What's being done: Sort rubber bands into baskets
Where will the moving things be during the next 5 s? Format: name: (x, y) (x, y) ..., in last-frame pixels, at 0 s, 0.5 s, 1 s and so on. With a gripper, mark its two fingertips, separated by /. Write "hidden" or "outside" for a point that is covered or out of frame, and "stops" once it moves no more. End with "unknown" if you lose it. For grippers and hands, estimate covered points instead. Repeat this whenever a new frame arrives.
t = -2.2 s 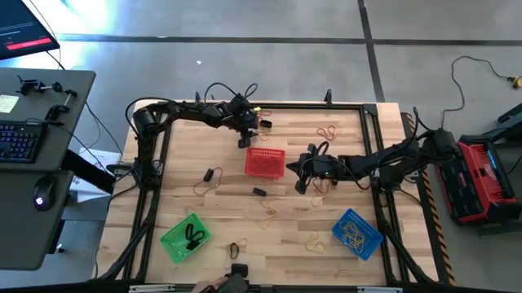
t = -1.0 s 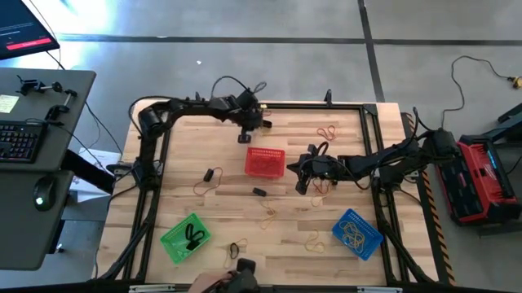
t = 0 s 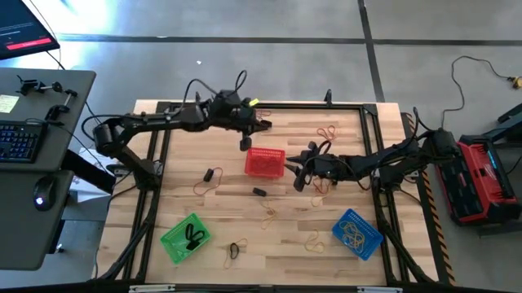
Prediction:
yellow rubber band: (270, 127) (275, 151) (280, 161) (283, 163) (286, 166) (289, 169) (296, 175) (314, 188) hidden hidden (352, 233)
robot's left gripper: (267, 128)/(267, 128) (275, 148)/(275, 148) (279, 159)/(279, 159) (281, 159)/(281, 159) (284, 163)/(284, 163) (283, 164)/(283, 169) (283, 163)/(282, 172) (281, 165)/(280, 175) (274, 170)/(272, 180) stops
robot's right gripper: (284, 164)/(286, 160) (280, 168)/(283, 160) (277, 176)/(279, 163) (274, 174)/(276, 164) (275, 168)/(276, 164) (277, 168)/(277, 168) (294, 172)/(294, 172) (321, 191)/(321, 191) (346, 216)/(346, 216) (350, 229)/(350, 229) (353, 234)/(354, 232)

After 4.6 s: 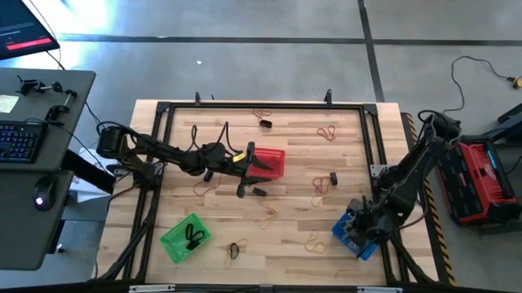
black rubber band: (334, 178) (334, 178) (334, 178) hidden hidden hidden hidden hidden hidden (328, 161) (325, 159)
yellow rubber band: (321, 195) (321, 195) (321, 195) (321, 195) (321, 195) (321, 195) (321, 195) (321, 195) (321, 194) (324, 182) (325, 169)
robot's right gripper: (350, 230)/(350, 230) (353, 235)/(355, 232) (356, 234)/(356, 233) (333, 208)/(334, 207) (331, 180)/(332, 179) (333, 177)/(339, 174) (332, 181)/(338, 178) (335, 179)/(336, 178) (335, 175)/(335, 175) (332, 165)/(332, 164) (328, 163)/(328, 163)

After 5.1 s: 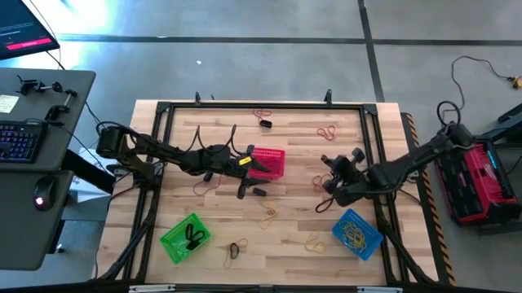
black rubber band: (325, 159) (327, 150) (325, 151) (321, 171) (328, 175) (330, 176) (332, 177) (333, 177) (330, 170) (329, 168) (337, 164)
yellow rubber band: (325, 167) (325, 158) (325, 160) (321, 177) (326, 178) stops
robot's right gripper: (327, 161)/(327, 161) (330, 152)/(330, 152) (328, 154)/(328, 154) (324, 173)/(324, 173) (331, 178)/(333, 177) (331, 182)/(336, 177) (337, 183)/(342, 178) (335, 179)/(339, 175) (336, 173)/(336, 173) (333, 159)/(333, 159) (347, 158)/(347, 158)

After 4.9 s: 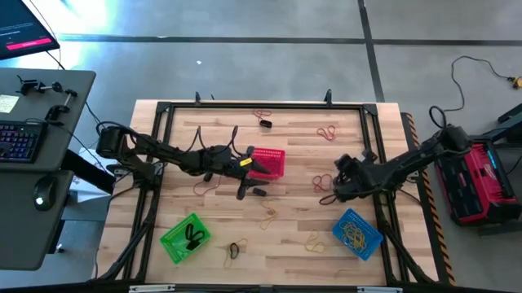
black rubber band: (337, 164) hidden hidden (337, 146) (332, 152) (327, 158) (323, 163) (318, 167) (307, 171) (289, 179) (274, 181)
robot's right gripper: (345, 161)/(345, 161) (355, 163)/(355, 163) (357, 157)/(357, 157) (347, 147)/(347, 147) (335, 148)/(335, 148) (332, 155)/(332, 155) (331, 158)/(331, 158) (324, 166)/(324, 166) (315, 167)/(315, 167) (294, 179)/(294, 179) (278, 176)/(278, 176)

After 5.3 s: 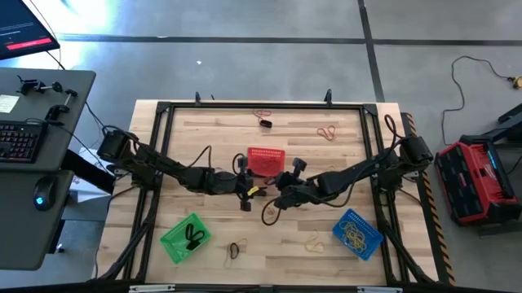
black rubber band: (270, 181) (270, 181) (270, 181) (268, 183) (258, 190) (215, 224) hidden hidden hidden hidden (188, 240)
robot's left gripper: (266, 178)/(267, 187) (267, 180)/(268, 187) (268, 184)/(268, 184) (266, 184)/(266, 184) (250, 190)/(250, 190) (208, 225)/(208, 225) (185, 236)/(185, 236) (179, 242)/(179, 242) (181, 238)/(181, 243) (199, 228)/(198, 229) (232, 212)/(232, 212)
robot's right gripper: (275, 177)/(275, 177) (274, 176)/(274, 176) (274, 176)/(274, 176) (275, 177)/(276, 174) (283, 170)/(283, 170) (282, 171)/(282, 171) (282, 171)/(282, 171) (282, 171)/(282, 171) (281, 173)/(281, 173) (278, 174)/(278, 174) (276, 163)/(276, 163)

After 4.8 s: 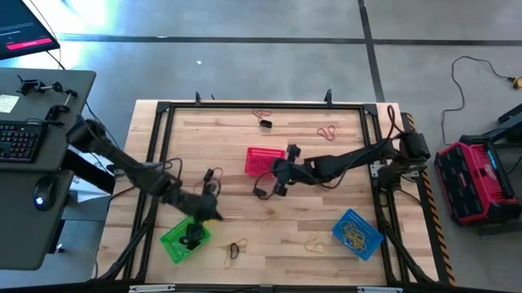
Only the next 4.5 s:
robot's left gripper: (222, 220)/(222, 220) (240, 200)/(240, 200) (243, 184)/(243, 184) stops
robot's right gripper: (272, 167)/(272, 167) (291, 149)/(291, 149) (317, 139)/(317, 139) (325, 140)/(332, 136) (326, 138)/(332, 135) (316, 135)/(316, 135) (316, 137)/(317, 136) (323, 138)/(329, 135) (322, 136)/(323, 136) (308, 138)/(308, 138)

